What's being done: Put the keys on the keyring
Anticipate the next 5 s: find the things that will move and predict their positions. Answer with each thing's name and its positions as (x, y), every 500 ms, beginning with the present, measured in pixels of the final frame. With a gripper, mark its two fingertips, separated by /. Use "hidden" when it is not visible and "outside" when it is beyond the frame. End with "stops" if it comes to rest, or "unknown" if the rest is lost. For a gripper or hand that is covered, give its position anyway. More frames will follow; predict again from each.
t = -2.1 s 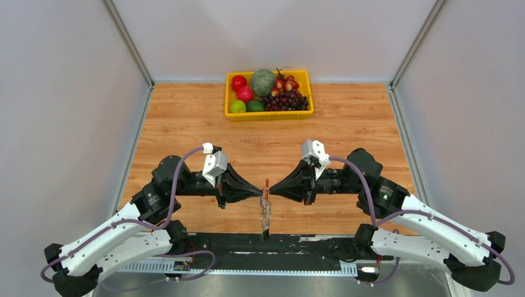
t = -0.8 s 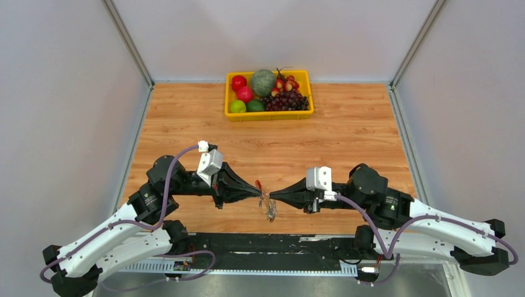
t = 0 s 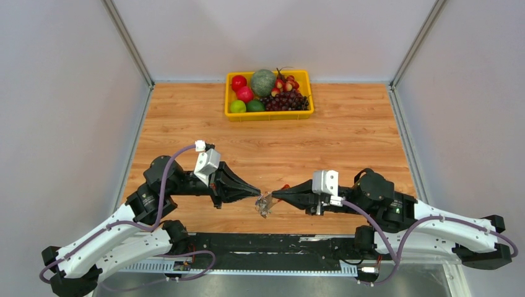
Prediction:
metal keyring with red handle: (269, 201) (269, 204) (271, 208) (270, 209) (272, 211) (271, 213) (272, 216) (272, 215) (272, 225) (284, 218) (289, 214)
robot's right gripper: (272, 195)/(272, 195) (270, 197)/(270, 197) (269, 199)/(269, 199) (267, 200)/(267, 200) (267, 203)/(267, 203) (265, 204)/(265, 204) (265, 205)/(265, 205) (266, 206)/(266, 206) (268, 205)/(268, 205) (271, 193)/(272, 191) (300, 183)/(309, 181)

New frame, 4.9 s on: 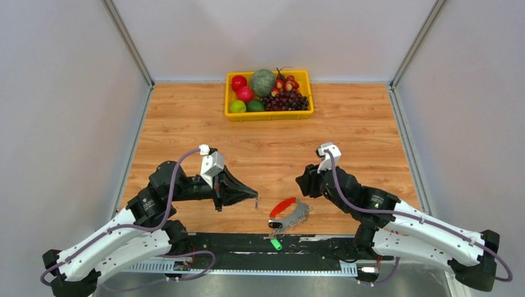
metal keyring with red handle: (289, 214) (289, 214) (289, 214) (289, 214) (289, 214) (289, 214) (290, 213) (292, 193) (283, 196) (278, 197) (275, 193)
robot's right gripper: (296, 180)/(305, 177) (303, 202)/(313, 205) (307, 211)/(315, 216) (309, 209)/(314, 215) (308, 206)/(312, 211) (309, 205)/(311, 208) (312, 201)/(312, 201) (303, 176)/(303, 176) (288, 169)/(288, 169) (278, 179)/(278, 179) (276, 175)/(276, 175)

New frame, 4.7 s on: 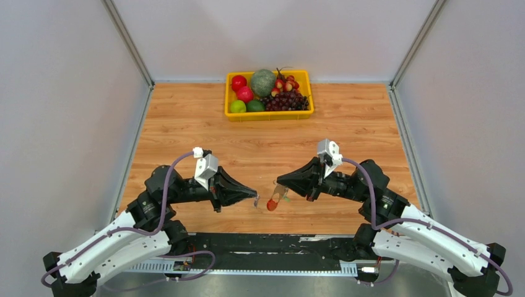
metal keyring with red handle: (277, 196) (273, 191) (272, 191) (273, 188) (270, 184) (267, 184) (267, 180) (266, 175) (264, 173) (262, 176) (261, 181)
key with blue tag: (256, 201) (259, 197) (257, 192) (258, 187) (259, 180) (259, 172) stops
robot's left gripper: (257, 193)/(257, 193) (261, 188)/(261, 188) (259, 182)/(259, 182) (258, 177)/(258, 177) (260, 175)/(260, 175) (258, 165)/(258, 165) (258, 161)/(258, 161) stops
robot's right gripper: (277, 180)/(277, 180) (274, 175)/(274, 175) (273, 170)/(273, 170) (274, 170)/(274, 170) (271, 166)/(271, 166) (272, 160)/(272, 160) (269, 156)/(269, 156) (267, 157)/(267, 157) (266, 154)/(266, 154) stops

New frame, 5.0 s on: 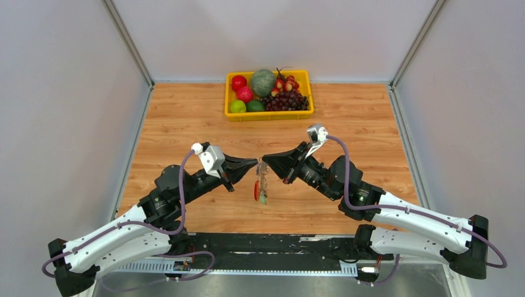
metal keyring with red handle: (261, 181) (264, 180) (260, 179) (255, 186) (259, 189) (260, 186) (260, 178) (260, 170) (256, 169) (253, 168) (249, 168)
key with blue tag: (258, 169) (259, 168) (257, 170) (255, 171) (266, 180) (266, 176) (260, 168) (255, 160) (249, 159) (244, 160) (239, 161)
robot's left gripper: (257, 161)/(257, 161) (257, 160)/(257, 160) (256, 159)/(256, 159) (255, 160)/(255, 160) (258, 166)/(258, 166) (260, 166)/(260, 166) (263, 162)/(263, 162) (259, 151)/(259, 151) (251, 148)/(251, 148) (243, 146)/(243, 146) (240, 146)/(240, 146)
robot's right gripper: (263, 157)/(263, 157) (264, 157)/(264, 157) (263, 160)/(263, 160) (260, 164)/(260, 164) (264, 171)/(264, 170) (274, 171)/(276, 169) (271, 177)/(275, 172) (261, 186)/(265, 178) (253, 179)/(260, 168) (253, 171)/(261, 160) (249, 167)/(257, 156)

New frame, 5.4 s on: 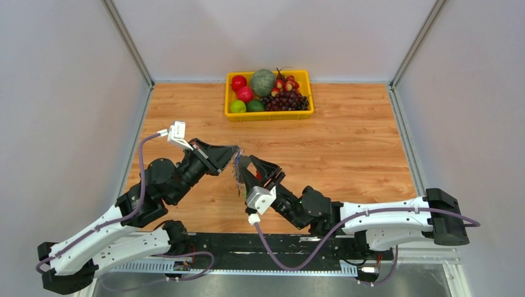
metal keyring with red handle: (246, 171) (245, 169) (244, 170) (243, 167) (250, 173) (259, 171) (264, 175) (263, 178) (262, 168) (260, 166) (258, 169)
key with blue tag: (237, 161) (238, 159) (237, 157) (242, 158) (247, 161) (253, 163) (258, 163) (257, 163) (255, 163) (254, 162) (252, 160)
robot's left gripper: (238, 146)/(238, 146) (239, 147)/(239, 147) (238, 147)/(238, 147) (238, 147)/(238, 147) (242, 148)/(242, 148) (255, 151)/(255, 151) (259, 152)/(259, 152) (259, 152)/(259, 152) (256, 149)/(256, 149) stops
robot's right gripper: (242, 167)/(250, 156) (240, 160)/(246, 153) (240, 155)/(243, 151) (244, 151)/(244, 151) (255, 154)/(255, 154) (266, 161)/(266, 161) (269, 164)/(270, 163) (268, 168)/(272, 161) (260, 169)/(267, 159) (256, 165)/(264, 155) (253, 161)/(259, 154)

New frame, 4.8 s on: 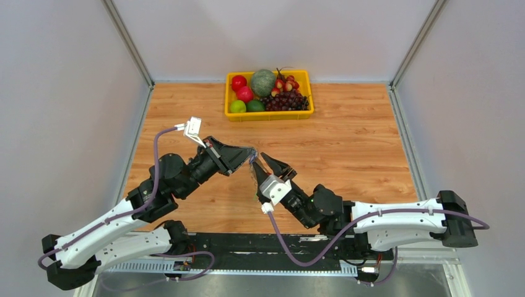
metal keyring with red handle: (258, 168) (257, 171) (257, 167) (259, 165) (262, 167) (268, 174) (269, 177) (272, 188) (272, 202) stops
key with blue tag: (253, 161) (251, 159) (250, 159) (252, 159) (255, 161) (260, 170) (261, 173) (262, 181) (263, 194) stops
robot's left gripper: (254, 148)/(254, 148) (253, 148)/(253, 148) (252, 148)/(252, 148) (253, 148)/(253, 148) (252, 149)/(252, 149) (247, 150)/(247, 150) (255, 154)/(256, 154) (256, 161)/(260, 171) (258, 167)/(260, 181) (268, 177)/(269, 190) (268, 183)/(268, 187)
robot's right gripper: (254, 162)/(261, 153) (254, 158)/(260, 152) (255, 157)/(260, 152) (255, 152)/(256, 151) (260, 152)/(260, 152) (266, 165)/(266, 165) (265, 169)/(265, 169) (270, 175)/(270, 175) (271, 192)/(271, 192) stops

